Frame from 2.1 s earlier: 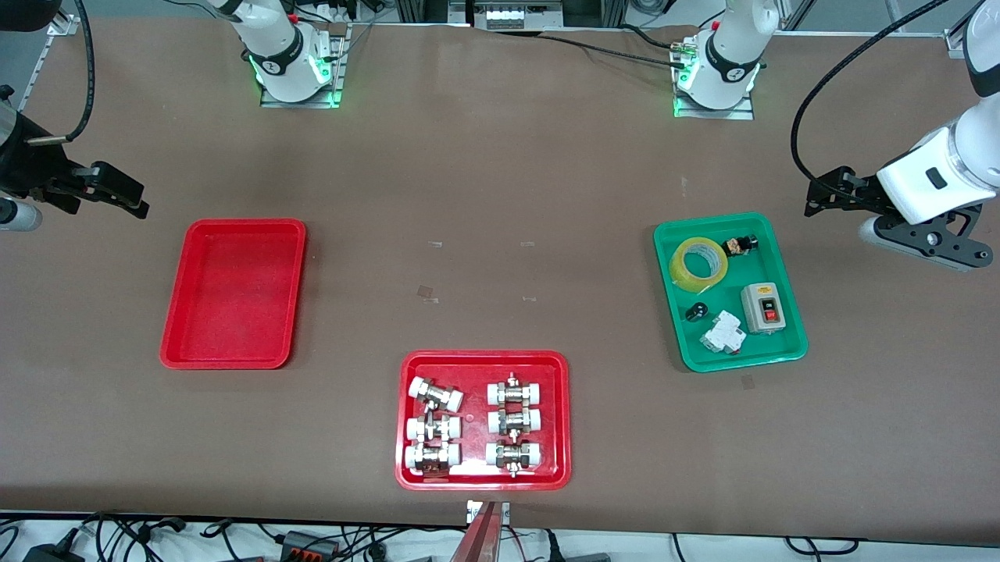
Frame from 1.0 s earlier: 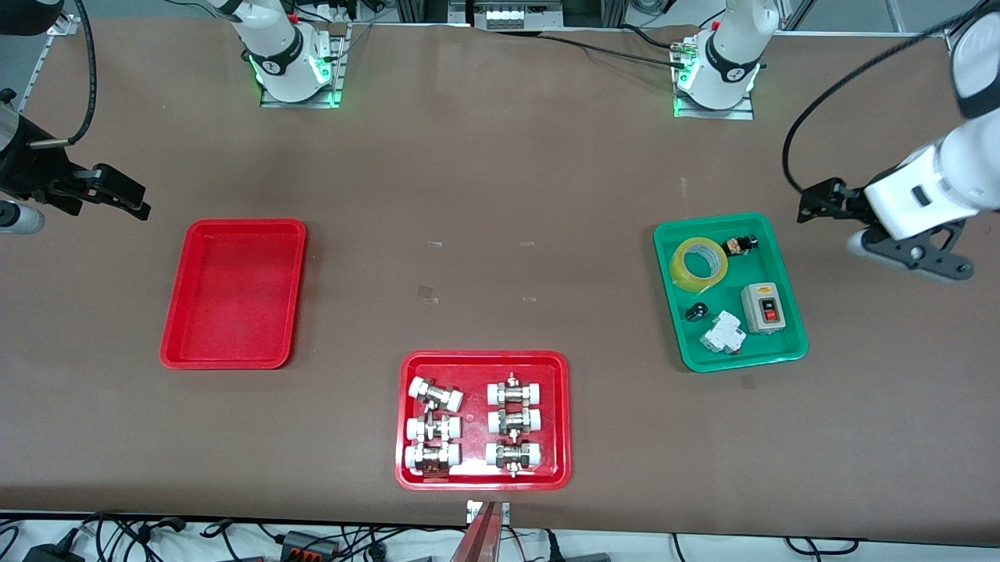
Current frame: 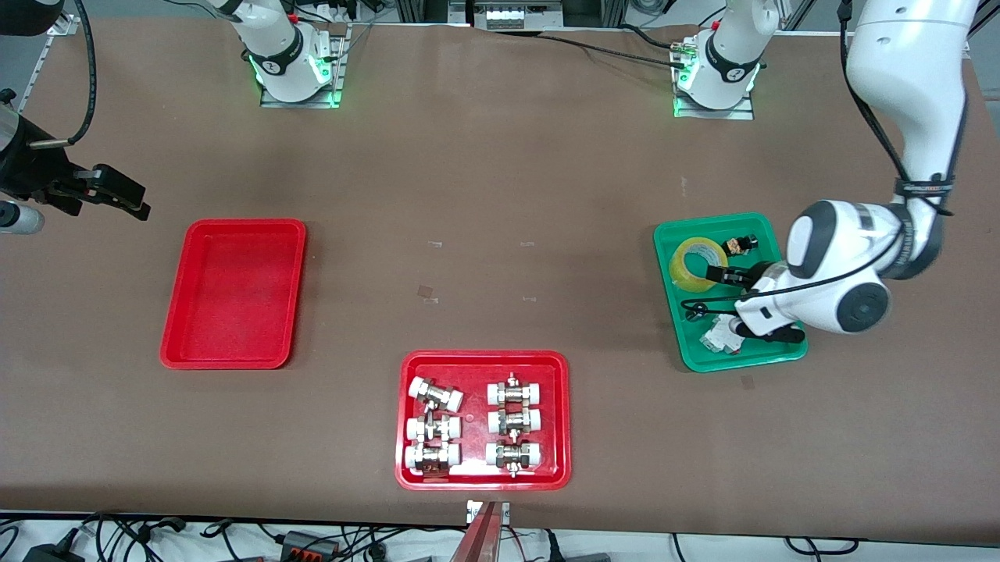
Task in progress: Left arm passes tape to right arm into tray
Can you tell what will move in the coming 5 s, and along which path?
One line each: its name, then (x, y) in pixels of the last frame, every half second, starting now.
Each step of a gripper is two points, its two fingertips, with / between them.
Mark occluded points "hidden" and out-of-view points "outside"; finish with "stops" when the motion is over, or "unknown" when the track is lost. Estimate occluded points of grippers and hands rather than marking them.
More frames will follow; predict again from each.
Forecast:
yellow tape roll: (698, 264) (698, 264) (698, 264) (703, 252) (711, 236) (637, 249) (496, 289) (449, 311) (435, 308) (426, 310) (421, 311)
robot's left gripper: (710, 271)/(751, 276) (699, 260)/(737, 258) (700, 256)/(727, 255) (711, 260)/(720, 259) (737, 239)/(748, 240) (654, 238)/(666, 239) (517, 280)/(527, 279) (462, 296)/(471, 291) (448, 289)/(456, 284) (438, 290)/(446, 284) (433, 294)/(441, 287)
robot's right gripper: (81, 210)/(143, 214) (81, 210)/(143, 214) (81, 210)/(143, 214) (81, 210)/(143, 214) (80, 210)/(142, 214) (90, 213)/(151, 217) (146, 212)/(196, 207) (236, 246)/(265, 233) (297, 296)/(311, 274) (353, 319)/(364, 295) (383, 323)/(397, 300)

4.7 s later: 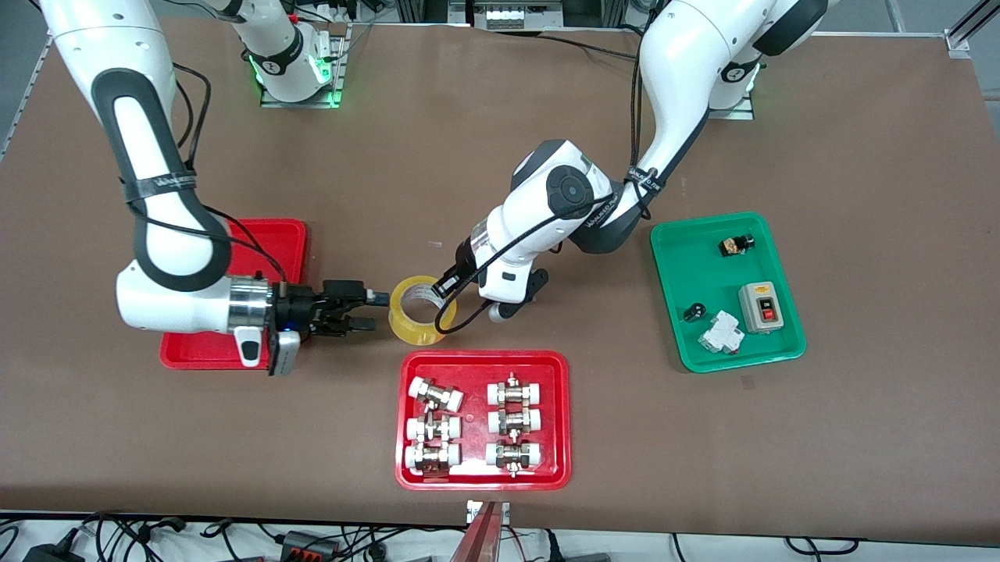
yellow tape roll: (422, 311) (420, 312) (417, 315) (417, 318) (417, 320) (355, 305) (292, 289) (249, 280) (241, 287) stops
robot's left gripper: (433, 292)/(441, 286) (433, 294)/(441, 287) (431, 298)/(438, 292) (431, 301)/(439, 295) (440, 318)/(466, 300) (561, 317)/(603, 287) (700, 281)/(756, 263) (792, 253)/(858, 244) (798, 233)/(862, 224) (805, 231)/(872, 225) (782, 222)/(845, 222)
robot's right gripper: (375, 323)/(388, 300) (381, 326)/(395, 303) (385, 328)/(399, 307) (395, 326)/(404, 313) (393, 327)/(403, 314) (337, 320)/(345, 308) (247, 297)/(254, 284) (229, 290)/(237, 278) (208, 310)/(228, 284) (179, 318)/(210, 290) (134, 258)/(186, 244)

